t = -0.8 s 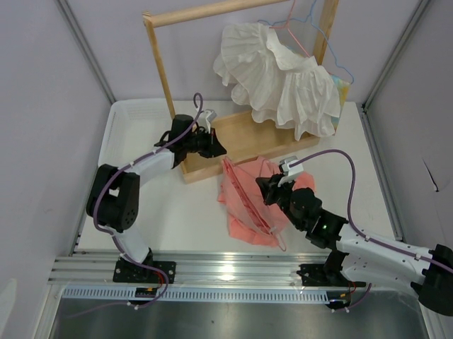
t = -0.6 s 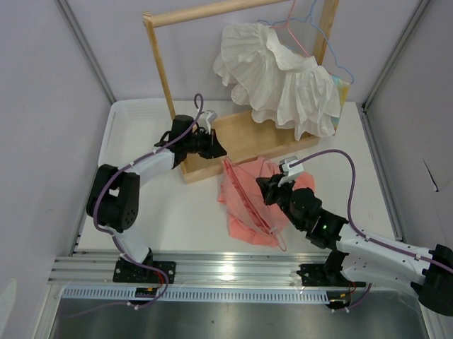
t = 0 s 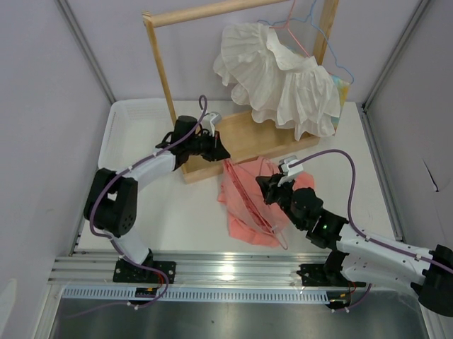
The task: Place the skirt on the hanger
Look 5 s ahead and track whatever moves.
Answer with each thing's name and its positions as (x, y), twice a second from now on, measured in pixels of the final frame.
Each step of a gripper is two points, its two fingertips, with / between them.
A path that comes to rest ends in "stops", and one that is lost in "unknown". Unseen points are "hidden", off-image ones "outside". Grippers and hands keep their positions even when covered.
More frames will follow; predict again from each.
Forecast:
pink skirt: (259, 201) (259, 199) (258, 196) (256, 196) (254, 200) (253, 209) (253, 212) (257, 215) (257, 216) (242, 208) (222, 175)
pink wire hanger with clips: (258, 199) (258, 196) (258, 192) (260, 189) (263, 187) (269, 194) (268, 195) (269, 193) (255, 177) (237, 151) (212, 97)
robot's left gripper: (230, 156)/(230, 156) (231, 154)/(231, 154) (231, 152)/(231, 152) (226, 144)/(229, 146) (227, 127)/(232, 134) (251, 160)/(253, 171) (250, 161)/(253, 173) (259, 171)/(259, 174) (253, 169)/(253, 169) (239, 143)/(239, 143) (210, 87)/(210, 87)
robot's right gripper: (258, 176)/(258, 176) (257, 173)/(257, 173) (258, 169)/(258, 169) (263, 167)/(263, 167) (262, 165)/(262, 165) (262, 169)/(262, 169) (262, 170)/(262, 170) (262, 169)/(262, 169) (258, 158)/(258, 158) (269, 136)/(284, 133) (300, 115)/(323, 117)

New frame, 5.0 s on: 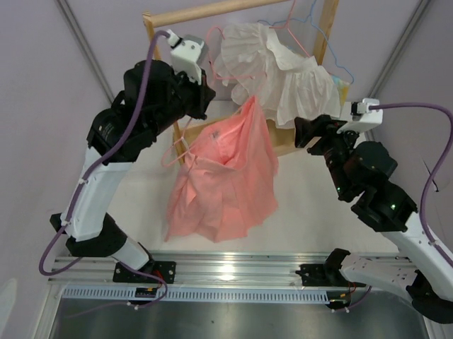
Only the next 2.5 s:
pink skirt: (223, 178) (208, 145) (207, 134) (208, 142) stops
pink wire hanger with clips: (212, 100) (204, 67) (198, 57) (195, 67) (194, 73) (194, 73)
robot's left gripper: (213, 91)/(213, 91) (202, 46)/(202, 46) (196, 39)/(196, 39) (196, 60)/(196, 60) (185, 77)/(202, 76) (146, 105)/(176, 107)
robot's right gripper: (298, 117)/(320, 119) (300, 113)/(325, 115) (302, 118)/(325, 120) (297, 125)/(319, 127) (291, 130)/(314, 132) (269, 140)/(298, 140)

